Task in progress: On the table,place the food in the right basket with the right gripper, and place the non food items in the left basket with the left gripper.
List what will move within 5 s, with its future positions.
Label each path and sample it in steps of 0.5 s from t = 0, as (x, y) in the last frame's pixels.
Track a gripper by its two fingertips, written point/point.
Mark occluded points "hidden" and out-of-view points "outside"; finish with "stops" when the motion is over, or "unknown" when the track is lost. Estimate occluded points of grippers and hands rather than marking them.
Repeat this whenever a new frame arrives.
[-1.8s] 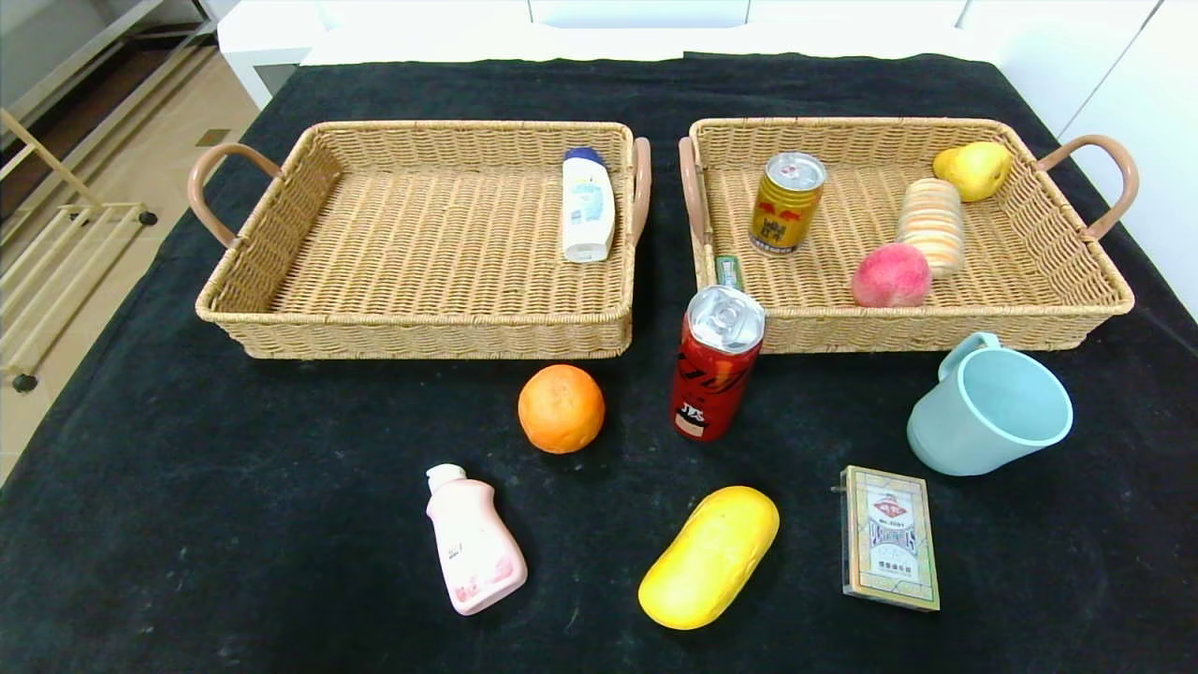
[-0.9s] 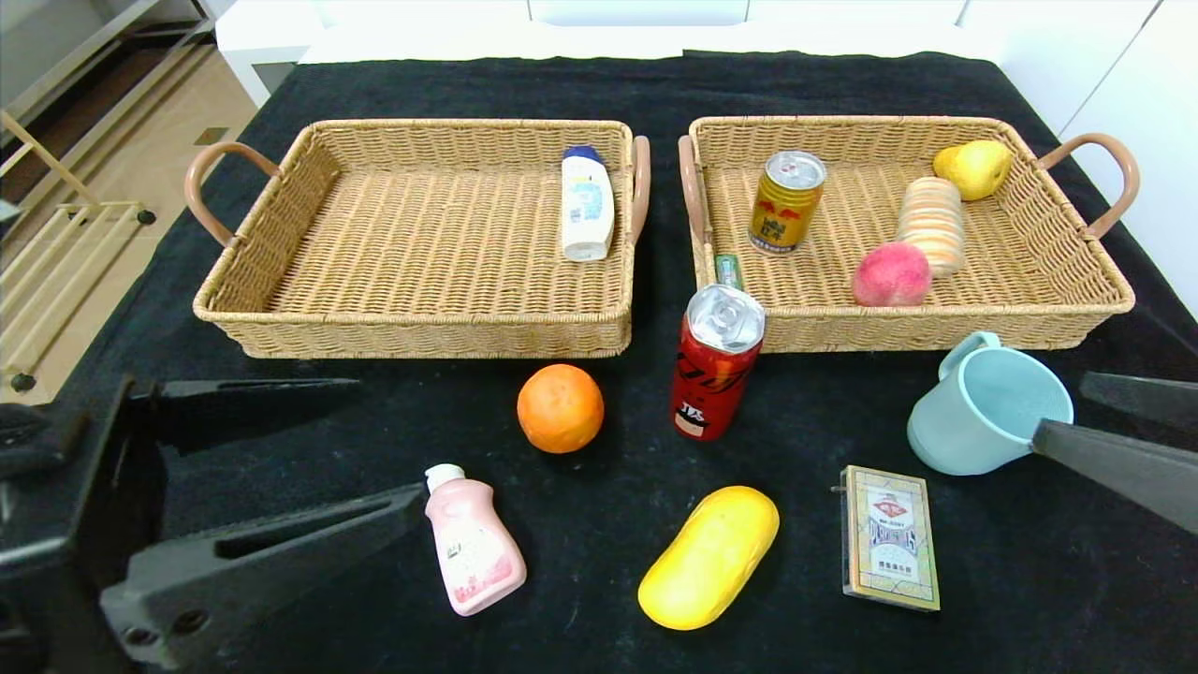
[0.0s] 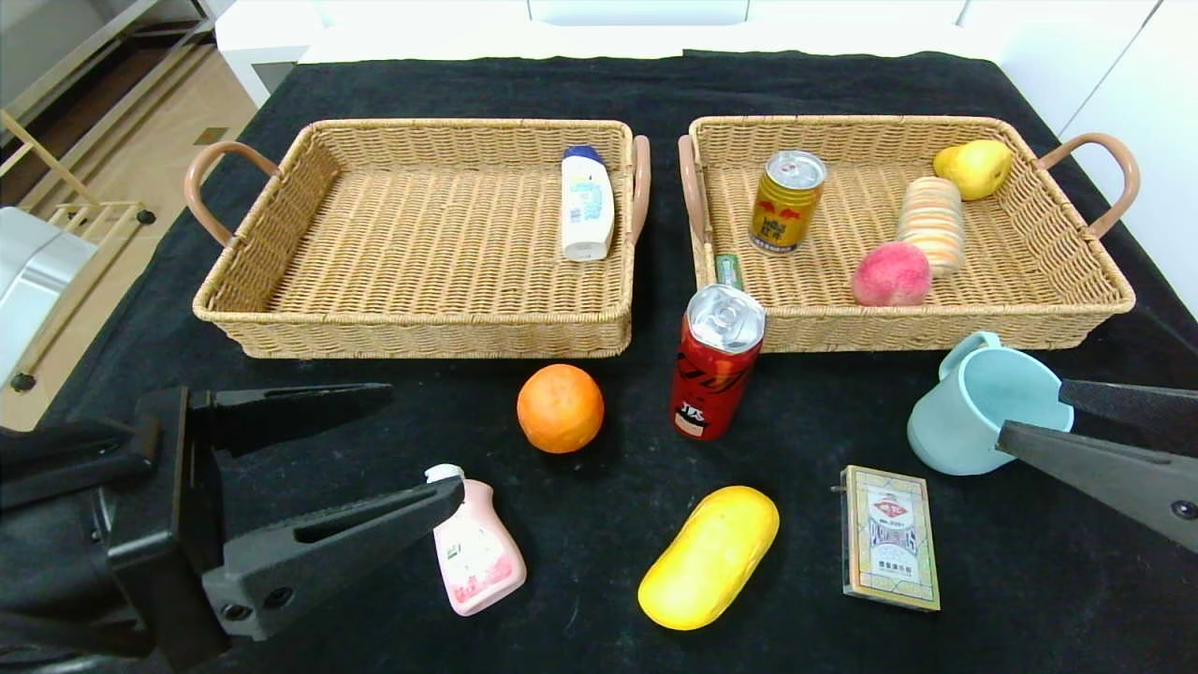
red soda can: (717, 363) (717, 363) (717, 363) (717, 363) (717, 363) (717, 363) (717, 363) (716, 363) (715, 363) (725, 365) (764, 323)
robot's left gripper: (386, 389)/(451, 483) (382, 384)/(449, 474) (384, 383)/(454, 468) (383, 382)/(453, 466) (377, 375)/(448, 459) (373, 374)/(444, 460) (363, 369)/(435, 455) (361, 367)/(433, 453) (362, 368)/(434, 455) (366, 372)/(438, 458) (371, 376)/(443, 462)
robot's right gripper: (1008, 425)/(1068, 387) (934, 463)/(1002, 410) (780, 470)/(870, 403) (706, 447)/(806, 388) (681, 419)/(783, 369) (663, 404)/(766, 358) (654, 385)/(757, 345) (662, 366)/(749, 338) (677, 367)/(735, 348) (679, 369)/(737, 349) (719, 342)/(780, 322)

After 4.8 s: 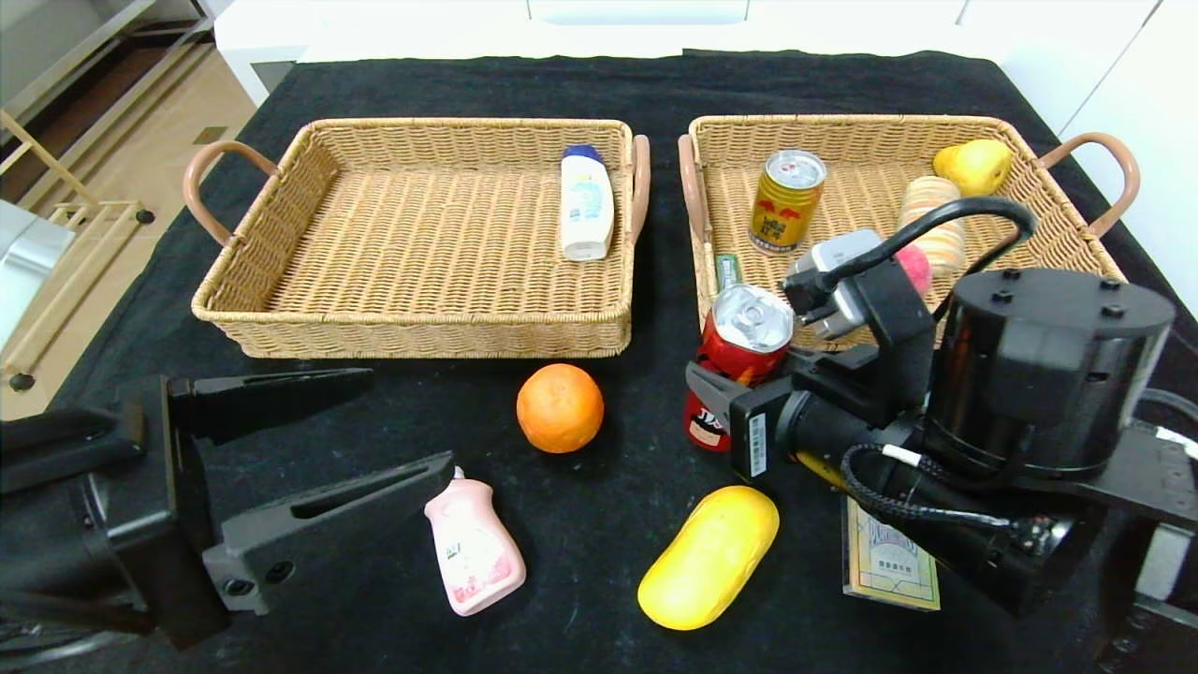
red soda can: (737, 367) (804, 258) (862, 170) (866, 170) (808, 200) (782, 225) stops
robot's left gripper: (368, 374)/(441, 460) (376, 379)/(449, 464) (378, 382)/(452, 466) (378, 381)/(452, 467) (376, 380)/(449, 467) (375, 379)/(449, 467) (378, 383)/(452, 470) (383, 389)/(457, 476) (386, 389)/(462, 472) (388, 388)/(464, 470) (383, 384)/(462, 461)
robot's right gripper: (698, 366)/(757, 345) (760, 254)/(826, 243) (831, 147)/(895, 148) (834, 156)/(893, 158) (818, 172)/(895, 173) (816, 182)/(912, 181) (869, 285)/(987, 265) (890, 359)/(1012, 368) (777, 443)/(907, 462) (707, 511)/(840, 539) (670, 524)/(798, 559)

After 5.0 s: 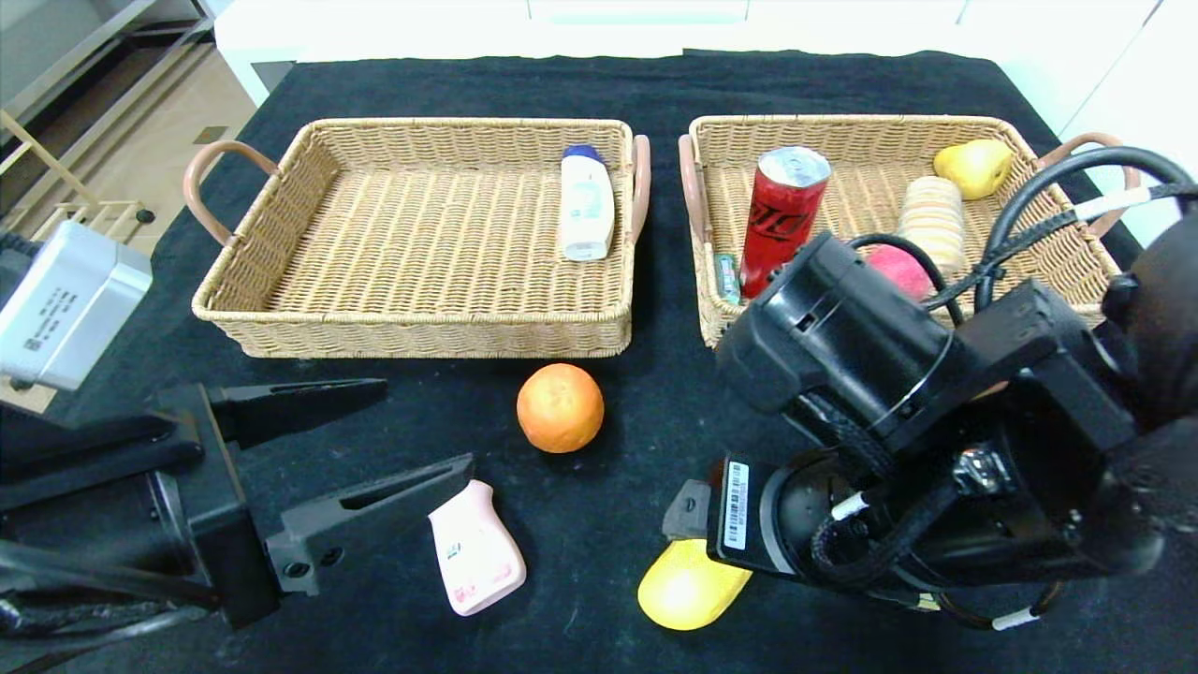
yellow mango: (709, 556) (709, 556) (710, 557) (712, 560) (714, 562) (736, 542) (834, 446) (920, 341) (944, 226) (922, 186) (892, 190)
robot's right gripper: (670, 524)/(798, 559) (656, 518)/(779, 553) (661, 518)/(778, 553) (680, 529)/(754, 551) (682, 532)/(752, 552) (692, 515)/(763, 536) (776, 436)/(854, 456) (882, 304)/(954, 328) (916, 184)/(978, 214) (910, 138)/(963, 167) (892, 141)/(946, 168)

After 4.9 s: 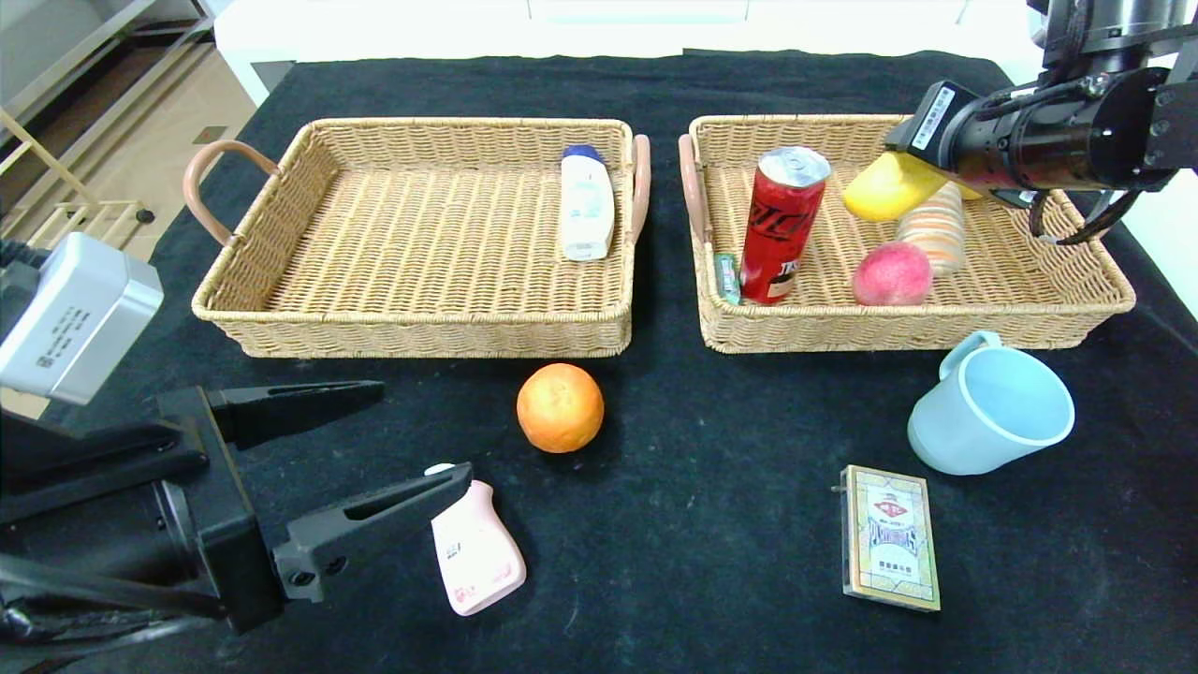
yellow mango: (902, 180) (863, 217) (855, 228) stops
robot's right gripper: (895, 139)/(947, 166) (882, 140)/(952, 175) (881, 145)/(966, 184) (932, 230)/(1044, 258) (960, 298)/(1091, 315) (913, 367)/(1051, 375) (896, 382)/(1027, 391) (867, 377)/(989, 388) (865, 385)/(970, 395) (907, 395)/(919, 396) (904, 397)/(917, 398)

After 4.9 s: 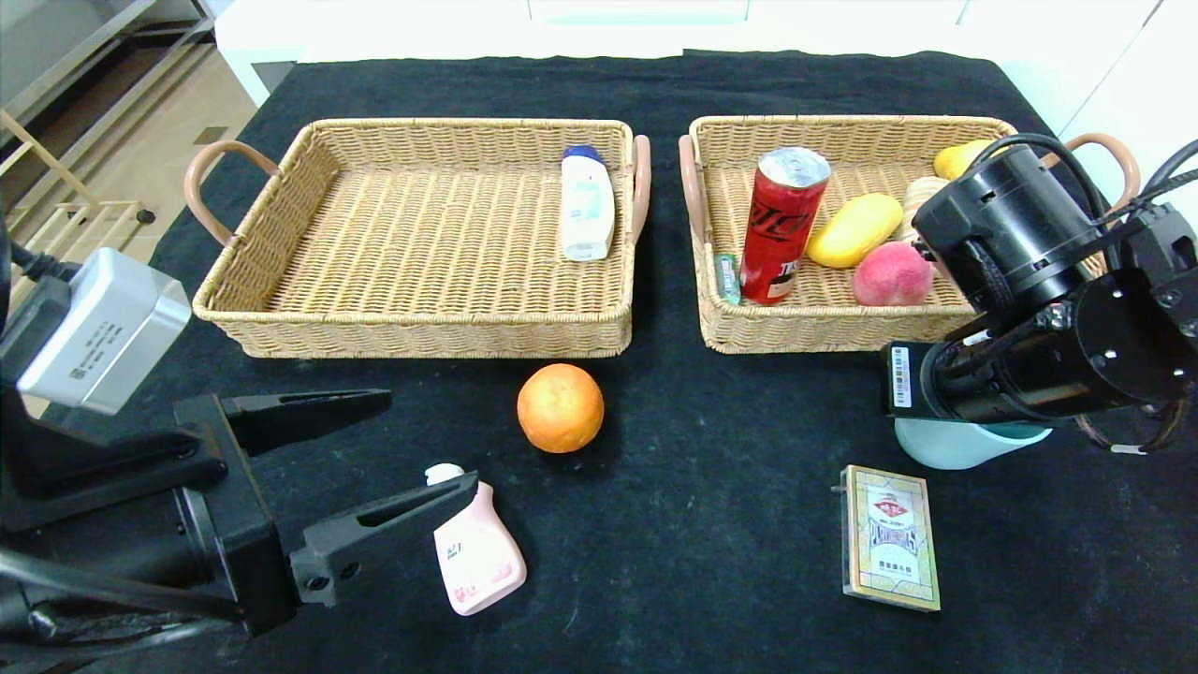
light blue mug: (973, 399) (973, 398) (964, 380) (857, 398) (762, 412) hidden hidden hidden hidden (665, 436) (665, 436)
robot's left gripper: (387, 395)/(468, 478) (385, 393)/(466, 476) (372, 384)/(457, 461) (348, 363)/(435, 433) (322, 344)/(412, 412) (311, 336)/(402, 403) stops
robot's right gripper: (904, 397)/(917, 398) (907, 393)/(920, 394) (893, 377)/(907, 376) (789, 408)/(804, 405) (681, 414)/(696, 411) (626, 421)/(640, 418) (611, 424)/(625, 421) (613, 426)/(627, 423) (586, 433)/(656, 418) (577, 414)/(685, 394) (591, 369)/(725, 358)

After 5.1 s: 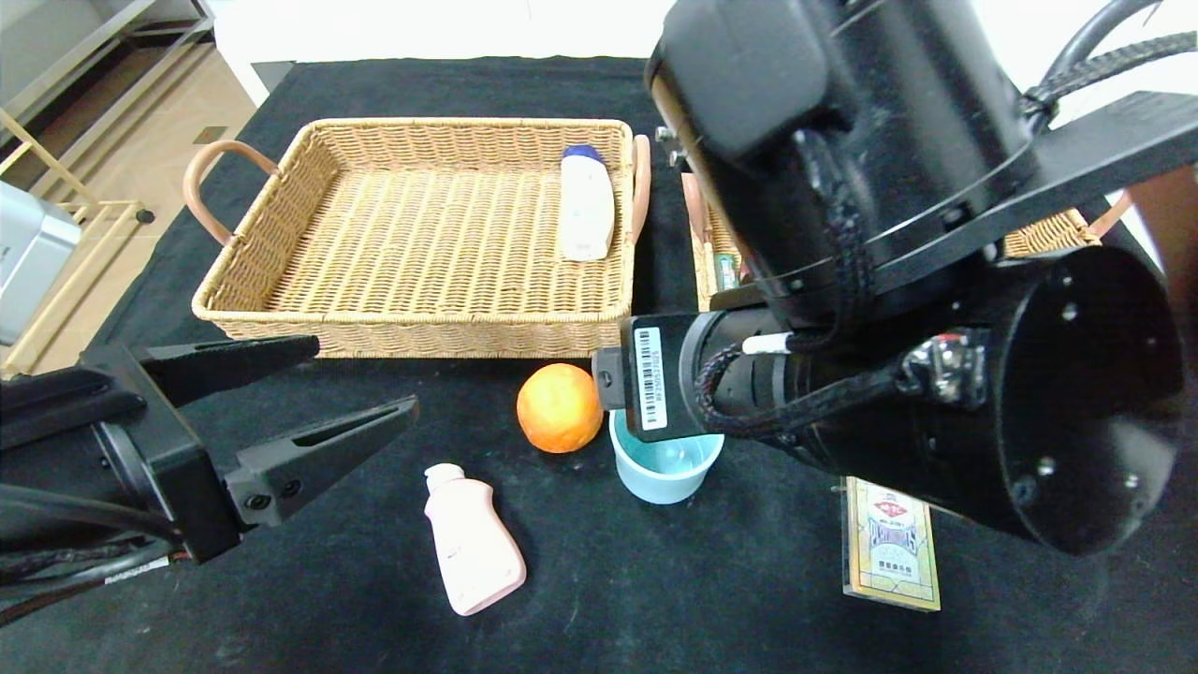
robot's left gripper: (315, 340)/(406, 402) (315, 341)/(406, 404) (316, 343)/(407, 410) (315, 344)/(407, 412) (312, 343)/(406, 410) (314, 346)/(408, 420) (323, 356)/(421, 431) (279, 414)/(390, 455) (299, 432)/(425, 432) (354, 471)/(475, 472) (377, 517)/(498, 500)
robot's right gripper: (599, 362)/(735, 352) (701, 295)/(839, 300) (834, 330)/(958, 319) (870, 349)/(958, 315) (913, 374)/(972, 311) (946, 407)/(997, 339) (969, 448)/(1017, 379) (969, 452)/(1018, 384) (979, 444)/(1028, 378) stops

